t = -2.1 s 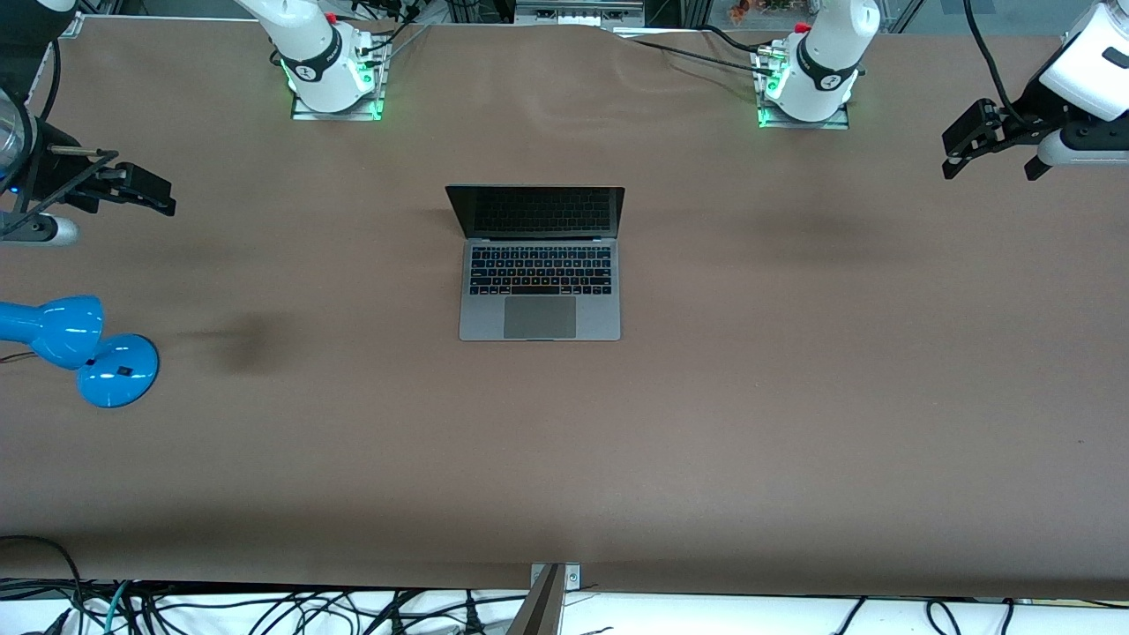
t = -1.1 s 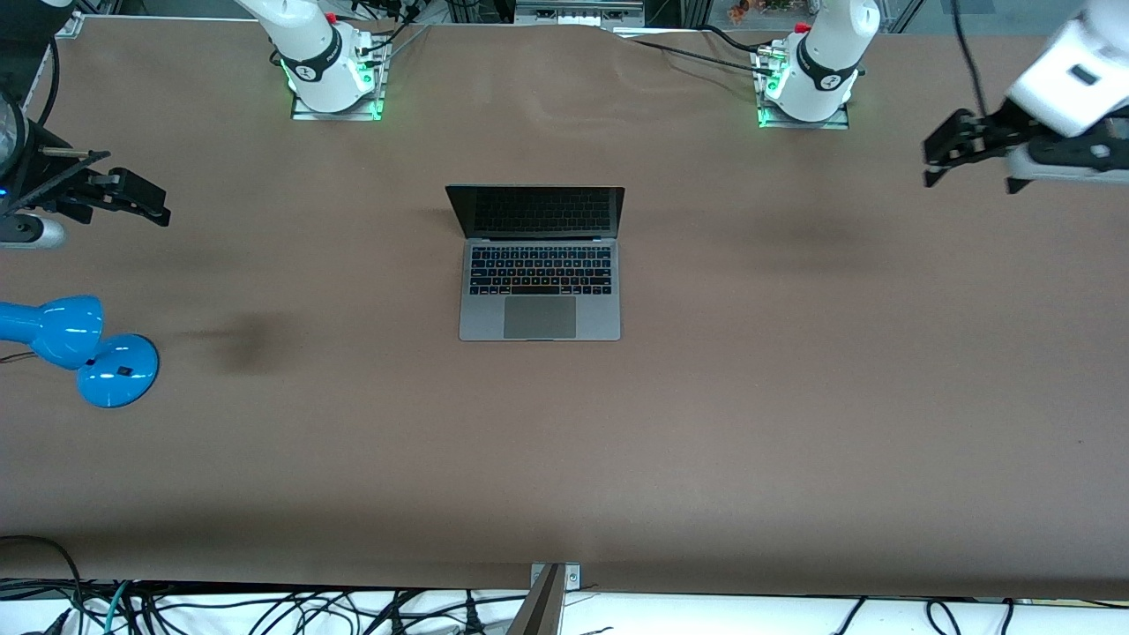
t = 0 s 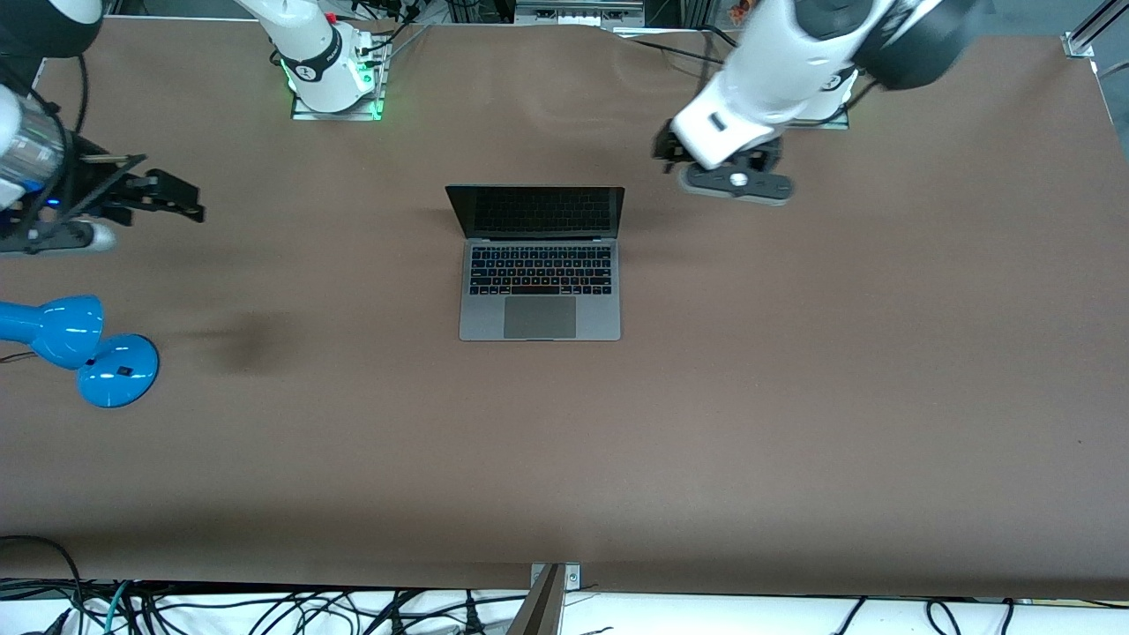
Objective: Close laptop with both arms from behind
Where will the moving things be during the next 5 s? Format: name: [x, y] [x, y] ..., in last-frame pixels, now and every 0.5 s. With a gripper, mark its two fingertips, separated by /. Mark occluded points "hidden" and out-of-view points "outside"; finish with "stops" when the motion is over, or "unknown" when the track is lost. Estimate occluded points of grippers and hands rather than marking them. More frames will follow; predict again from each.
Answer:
grey laptop: [538, 263] [538, 263] [538, 263] [538, 263] [538, 263] [538, 264] [538, 272] [538, 280] stops
robot's left gripper: [664, 169]/[725, 177] [600, 161]/[655, 164] [591, 143]/[613, 140] [607, 150]/[607, 149] [599, 166]/[600, 166] [597, 183]/[597, 183] [596, 198]/[597, 198] [597, 215]/[598, 215] [597, 238]/[598, 238] [598, 256]/[598, 256] [601, 269]/[601, 269]
robot's right gripper: [135, 220]/[201, 217] [261, 202]/[325, 194] [355, 170]/[409, 167] [430, 144]/[444, 144] [456, 139]/[456, 139] [461, 148]/[461, 148] [472, 177]/[473, 177] [476, 205]/[476, 205] [460, 228]/[460, 228] [459, 246]/[459, 246] [461, 266]/[462, 266]

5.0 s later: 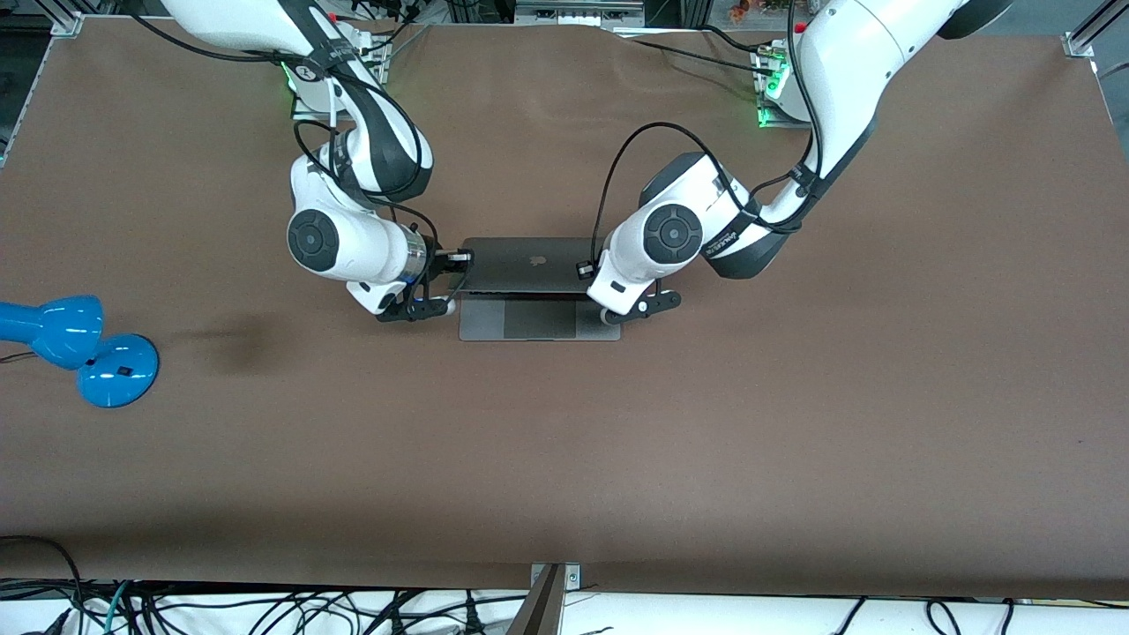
robot's left gripper: [601, 269]/[601, 269] [600, 276]/[601, 276] [600, 281]/[600, 281] [598, 294]/[599, 294] [600, 305]/[601, 305] [599, 308]/[600, 308] [596, 313]/[602, 311] [587, 320]/[624, 309] [628, 292]/[681, 280] [702, 256]/[765, 247] [796, 247]/[865, 245]
robot's right gripper: [462, 267]/[462, 267] [467, 284]/[468, 284] [473, 299]/[473, 299] [476, 309]/[476, 309] [475, 320]/[475, 320] [475, 324]/[477, 324] [438, 330]/[470, 322] [319, 308]/[375, 298] [217, 278]/[284, 273] [122, 237]/[192, 242] [80, 204]/[152, 213]

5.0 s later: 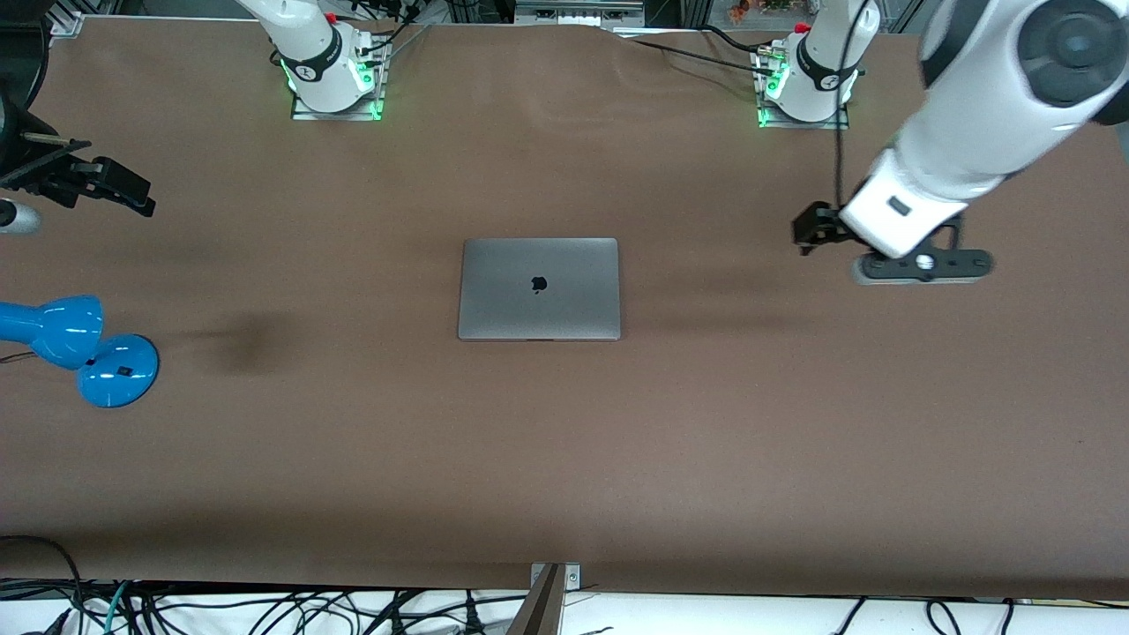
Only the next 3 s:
robot's left gripper: [805, 248]/[875, 246] [910, 208]/[989, 208] [928, 189]/[1010, 187] [937, 175]/[1021, 173] [930, 176]/[1011, 174] [909, 189]/[987, 187] [900, 190]/[976, 189]
robot's right gripper: [79, 203]/[150, 212] [78, 200]/[148, 208] [69, 190]/[140, 198] [77, 182]/[146, 189] stops

